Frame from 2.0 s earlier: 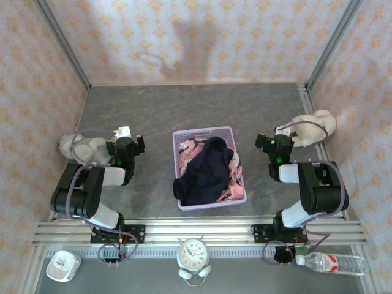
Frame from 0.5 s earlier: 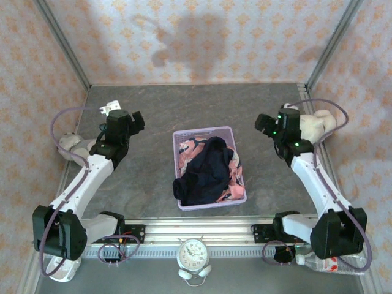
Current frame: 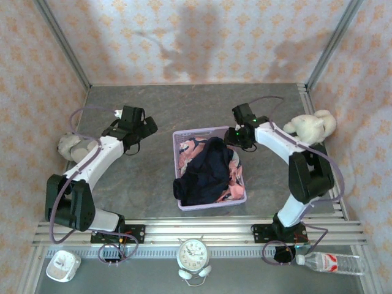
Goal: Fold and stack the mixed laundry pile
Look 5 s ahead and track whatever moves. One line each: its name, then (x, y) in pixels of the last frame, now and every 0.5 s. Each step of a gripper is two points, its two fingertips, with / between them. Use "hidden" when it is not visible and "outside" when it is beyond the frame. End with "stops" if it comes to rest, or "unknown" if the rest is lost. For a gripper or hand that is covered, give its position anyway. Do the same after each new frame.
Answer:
purple plastic laundry basket: (208, 168) (213, 150) (260, 100) (262, 104) stops
navy blue T-shirt: (205, 174) (209, 153) (254, 99) (254, 101) (254, 101) (245, 100) (223, 99) (222, 134) (228, 149) stops
pink patterned garment: (211, 168) (216, 151) (262, 102) stops
robot's left gripper: (130, 135)/(150, 125) (141, 141)/(159, 129) (148, 132)/(166, 122) (152, 132)/(170, 123) (152, 132)/(171, 123) (155, 131)/(169, 123) (149, 124)/(164, 113) (133, 136)/(148, 123) (168, 156)/(186, 151) (220, 167)/(236, 173) (221, 174)/(221, 174)
robot's right gripper: (228, 141)/(237, 143) (244, 130)/(245, 130) (295, 100)/(295, 100) (281, 94)/(292, 103) (250, 99)/(256, 104) (261, 77)/(261, 77) (237, 29)/(237, 30) (221, 69)/(221, 69) (210, 111)/(222, 116) (267, 128)/(279, 136) (273, 133)/(285, 142)

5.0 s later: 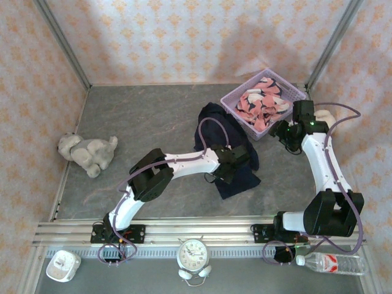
navy blue T-shirt: (228, 149) (200, 130) (187, 134) (182, 124) (183, 115) (181, 119) (174, 95) (173, 116) (168, 135) (169, 146) (169, 146)
robot's left gripper: (221, 174)/(221, 174) (165, 113)/(165, 113) (148, 124)/(148, 124) (127, 101)/(127, 101) (120, 107)/(120, 107) (123, 100)/(123, 100) (102, 69)/(102, 69) (91, 68)/(91, 68) (109, 78)/(120, 67) (138, 119)/(156, 107) (146, 154)/(162, 143)
robot's right gripper: (273, 133)/(286, 142) (250, 136)/(262, 143) (222, 146)/(232, 151) (225, 107)/(225, 107) (231, 92)/(231, 92) (216, 84)/(216, 84) (236, 61)/(236, 61) (245, 65)/(245, 65) (205, 74)/(213, 80) (220, 104)/(230, 108) (236, 124)/(247, 128)

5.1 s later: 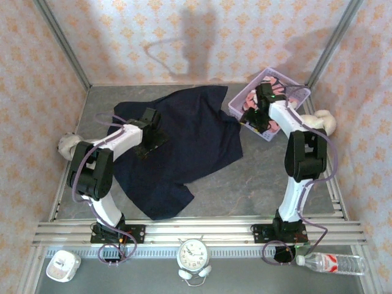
purple plastic laundry basket: (269, 104) (282, 103) stops
navy blue T-shirt: (169, 146) (169, 146) (169, 146) (169, 146) (176, 145) (182, 145) (185, 143) (187, 135) stops
pink patterned garment: (269, 104) (283, 103) stops
cream plush toy: (311, 128) (317, 137) stops
robot's left gripper: (146, 154)/(162, 142) (145, 155)/(162, 143) (140, 157)/(159, 146) (139, 167)/(157, 156) (138, 165)/(157, 156) (134, 142)/(153, 133) (138, 133)/(152, 126) (144, 115)/(161, 108) (134, 120)/(154, 110) (130, 173)/(149, 162) (126, 189)/(139, 178)
robot's right gripper: (244, 124)/(254, 129) (281, 130)/(290, 138) (237, 136)/(246, 141) (241, 152)/(241, 152) (250, 165)/(258, 168) (230, 124)/(239, 129) (224, 127)/(232, 131) (229, 118)/(238, 123) (240, 134)/(251, 139) (258, 166)/(268, 171) (257, 170)/(257, 170)

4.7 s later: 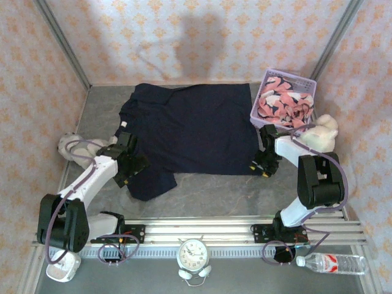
navy blue T-shirt: (186, 134) (186, 135) (186, 135) (188, 125) (189, 121) (189, 118) (189, 121) (190, 127) (190, 134) (191, 138) (193, 141)
robot's left gripper: (127, 180)/(144, 167) (128, 195)/(139, 185) (134, 192)/(134, 192) (131, 141)/(131, 141) (138, 104)/(139, 103) (134, 122)/(145, 117) (141, 134)/(146, 131) (136, 148)/(141, 146) (137, 162)/(144, 158) (133, 162)/(144, 157) (135, 173)/(149, 166)
robot's right gripper: (255, 169)/(263, 174) (257, 169)/(257, 169) (256, 169)/(256, 169) (257, 148)/(257, 148) (250, 118)/(253, 120) (240, 118)/(250, 123) (235, 127)/(243, 130) (239, 138)/(248, 142) (246, 158)/(255, 162) (243, 150)/(251, 154) (252, 158)/(260, 164)

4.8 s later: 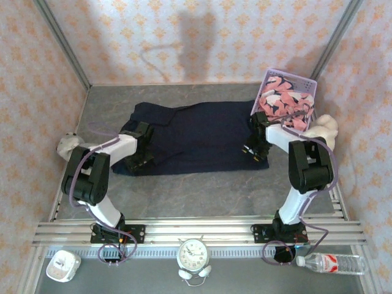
navy blue T-shirt: (192, 140) (195, 142) (197, 145) (198, 146) (198, 146) (198, 146) (198, 146) (196, 145) (192, 142) (192, 147) (191, 154)
robot's left gripper: (134, 167)/(145, 162) (140, 164)/(153, 156) (153, 167)/(161, 162) (160, 164)/(160, 164) (168, 127)/(181, 123) (151, 138)/(165, 135) (137, 146)/(147, 143) (137, 134)/(142, 132) (129, 141)/(143, 135) (132, 159)/(142, 153) (130, 174)/(140, 168)
robot's right gripper: (248, 152)/(256, 158) (251, 149)/(259, 155) (250, 142)/(258, 148) (250, 142)/(258, 149) (251, 141)/(259, 148) (250, 146)/(258, 152) (249, 147)/(257, 154) (249, 147)/(257, 153) (248, 148)/(257, 154) (242, 151)/(250, 156) (246, 165)/(255, 170)

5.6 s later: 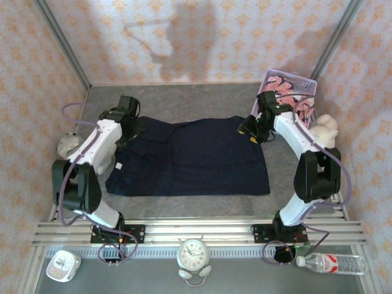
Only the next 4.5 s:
robot's left gripper: (123, 142)/(137, 131) (130, 135)/(141, 129) (128, 136)/(133, 132) (130, 127)/(130, 127) (126, 138)/(134, 133) (128, 136)/(134, 132) (131, 130)/(131, 130) (130, 123)/(130, 123) (129, 137)/(129, 137) (119, 141)/(128, 137)
robot's right gripper: (242, 132)/(251, 139) (246, 120)/(254, 127) (245, 116)/(254, 122) (245, 112)/(253, 119) (244, 114)/(252, 120) (244, 119)/(252, 125) (244, 119)/(252, 125) (242, 118)/(250, 124) (226, 110)/(234, 115) (230, 117)/(233, 119)

